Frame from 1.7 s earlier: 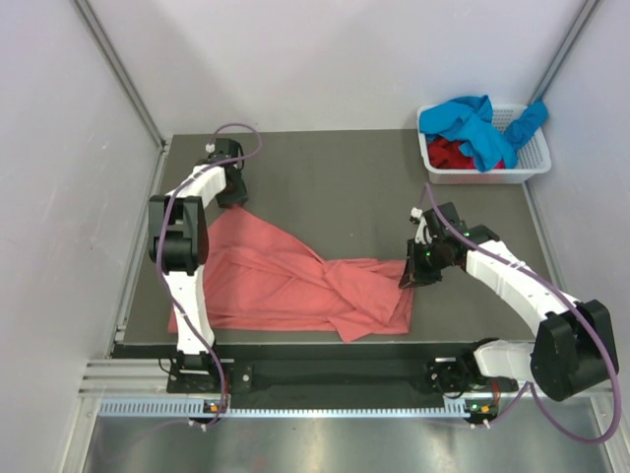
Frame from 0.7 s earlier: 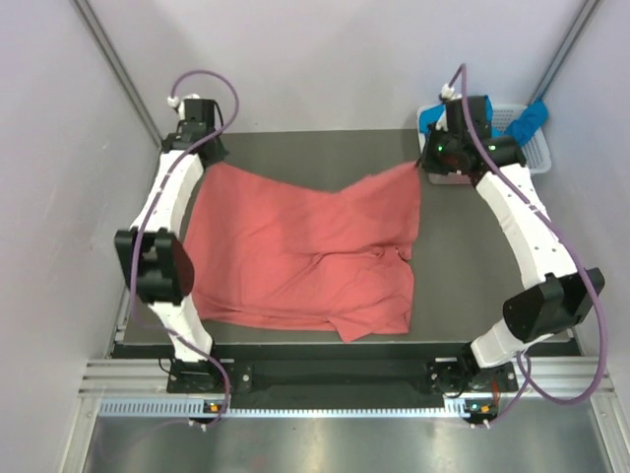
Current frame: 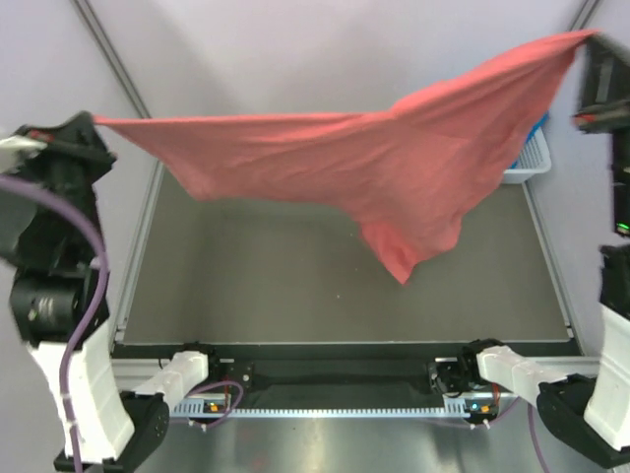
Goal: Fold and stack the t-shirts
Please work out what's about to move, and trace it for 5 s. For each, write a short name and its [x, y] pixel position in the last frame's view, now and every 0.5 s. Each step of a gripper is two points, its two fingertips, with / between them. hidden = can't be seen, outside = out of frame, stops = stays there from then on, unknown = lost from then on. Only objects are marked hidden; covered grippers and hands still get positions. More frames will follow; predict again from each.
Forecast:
coral t-shirt: [399, 153] [344, 202] [328, 233] [319, 235] [310, 230] [309, 232] [310, 239] [310, 247] stops
robot's left gripper: [85, 110]/[85, 110] [10, 110]/[10, 110] [112, 113]/[112, 113] [172, 161]/[172, 161] [172, 167]/[172, 167] [177, 170]/[177, 170] [189, 194]/[189, 194] [184, 198]/[184, 198] [189, 223]/[189, 223] [190, 228]/[190, 228] [190, 235]/[190, 235]
robot's right gripper: [593, 29]/[593, 29] outside [518, 12]/[518, 12] [397, 81]/[397, 81] [377, 76]/[377, 76] [374, 93]/[374, 93] [387, 124]/[387, 124] [402, 157]/[402, 157] [405, 183]/[405, 183] [406, 195]/[406, 195] [406, 201]/[406, 201]

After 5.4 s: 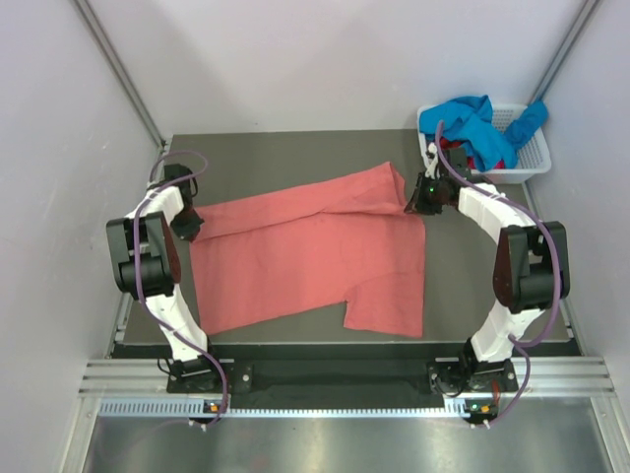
robot's left gripper: [191, 240]/[191, 240] [190, 243]/[190, 243] [179, 251]/[195, 240] [190, 223]/[195, 218] [198, 219]/[202, 214] [202, 219]/[206, 214] [200, 218]/[205, 212] [183, 235]/[195, 221] [193, 290]/[204, 275] [203, 325]/[211, 311] [208, 326]/[213, 315]
robot's right gripper: [407, 211]/[407, 211] [409, 218]/[409, 218] [399, 200]/[411, 202] [383, 161]/[395, 163] [384, 161]/[396, 162] [382, 173]/[391, 174] [385, 165]/[392, 166] [408, 162]/[433, 165] [387, 214]/[410, 215] [400, 273]/[422, 275] [401, 279]/[423, 281]

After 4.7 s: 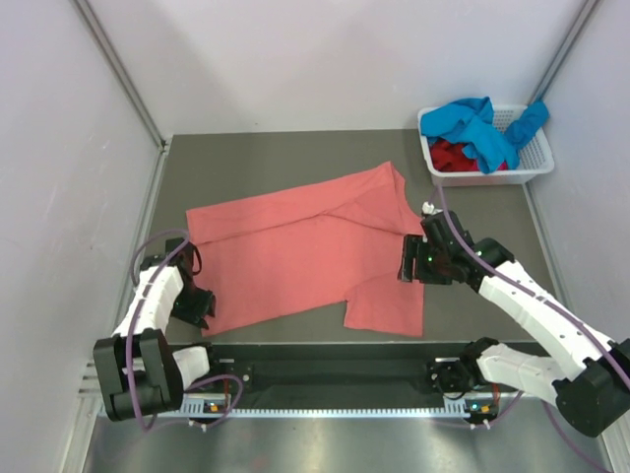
coral t-shirt: [311, 252] [311, 252] [311, 252] [311, 252] [311, 252] [311, 252] [307, 250] [302, 247] stops
robot's left gripper: [206, 328]/[211, 318] [212, 329]/[216, 320] [215, 322]/[215, 321] [198, 313]/[203, 301] [173, 229]/[195, 212] [178, 219]/[195, 210] [190, 210]/[190, 210] [181, 190]/[184, 187] [153, 235]/[163, 223] [177, 293]/[180, 284] [188, 319]/[190, 305]
robot's right gripper: [401, 275]/[423, 277] [401, 277]/[423, 279] [406, 284]/[427, 288] [402, 286]/[423, 289] [398, 279]/[420, 281] [401, 271]/[423, 273] [395, 270]/[416, 272] [395, 271]/[416, 274] [393, 273]/[414, 275] [389, 288]/[410, 289] [385, 288]/[405, 289]

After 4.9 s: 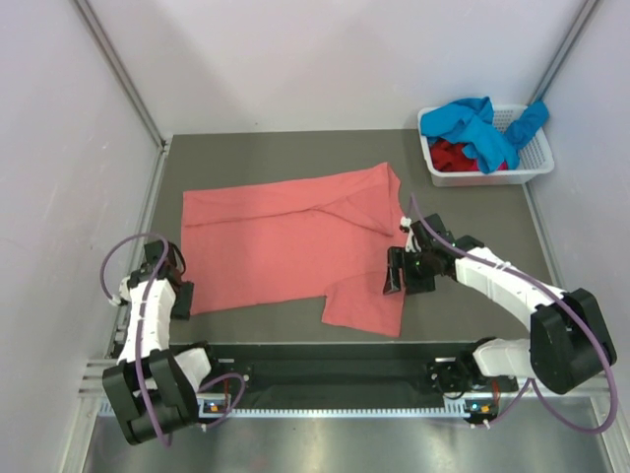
coral t-shirt: [300, 245] [300, 245] [300, 245] [300, 245] [300, 246] [300, 246] [300, 246] [300, 246] [299, 245] [297, 240] [298, 226]
robot's left gripper: [186, 316]/[188, 302] [183, 319]/[186, 302] [182, 306]/[182, 306] [183, 307]/[183, 307] [184, 313]/[184, 313] [184, 312]/[184, 312] [184, 312]/[184, 312] [184, 312]/[184, 312] [183, 312]/[183, 312] [181, 311]/[181, 311] [172, 277]/[172, 277]
robot's right gripper: [386, 291]/[406, 291] [386, 291]/[406, 291] [392, 289]/[412, 290] [396, 323]/[412, 326] [394, 337]/[404, 342] [395, 332]/[404, 337] [395, 322]/[405, 327] [390, 328]/[398, 331] [398, 327]/[398, 327] [411, 280]/[411, 280] [407, 225]/[407, 225]

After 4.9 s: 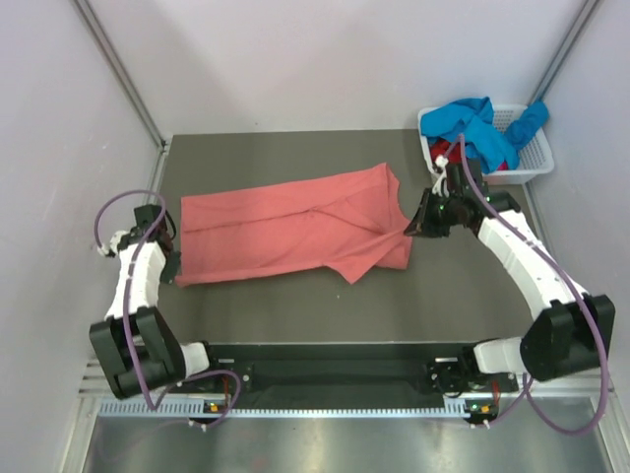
robot's left gripper: [170, 279]/[170, 279] [183, 259]/[183, 259] [181, 240]/[181, 240] [184, 236]/[184, 236] [185, 231]/[185, 231] [184, 232]/[187, 227] [162, 221]/[176, 203] [221, 259]/[233, 247] [217, 248]/[233, 236] [200, 240]/[220, 228] [186, 281]/[205, 264]
robot's right gripper: [407, 232]/[407, 232] [404, 199]/[404, 199] [399, 187]/[399, 187] [393, 182]/[393, 182] [392, 177]/[392, 177] [388, 177]/[389, 177] [381, 163]/[392, 168] [341, 208]/[354, 213] [345, 210]/[360, 216] [383, 171]/[406, 175] [376, 167]/[394, 169]

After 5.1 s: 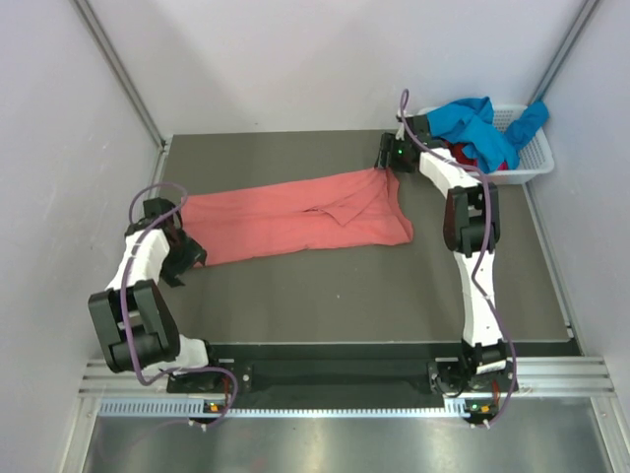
coral t-shirt: [297, 215] [297, 215] [297, 215] [297, 216] [297, 220] [297, 223] stops
robot's left gripper: [184, 283]/[202, 265] [178, 291]/[193, 271] [182, 287]/[194, 268] [185, 274]/[194, 256] [190, 265]/[190, 265] [220, 306]/[220, 306] [230, 324]/[243, 307] [216, 267]/[239, 252] [187, 243]/[209, 230] [184, 260]/[207, 247] [183, 267]/[205, 256]
robot's right gripper: [375, 168]/[392, 170] [379, 171]/[383, 171] [377, 170]/[380, 171] [377, 171]/[380, 171] [375, 167]/[375, 167] [357, 147]/[357, 147] [348, 145]/[357, 149] [364, 129]/[385, 135] [398, 187]/[415, 195] [396, 193]/[414, 204] [396, 200]/[413, 212]

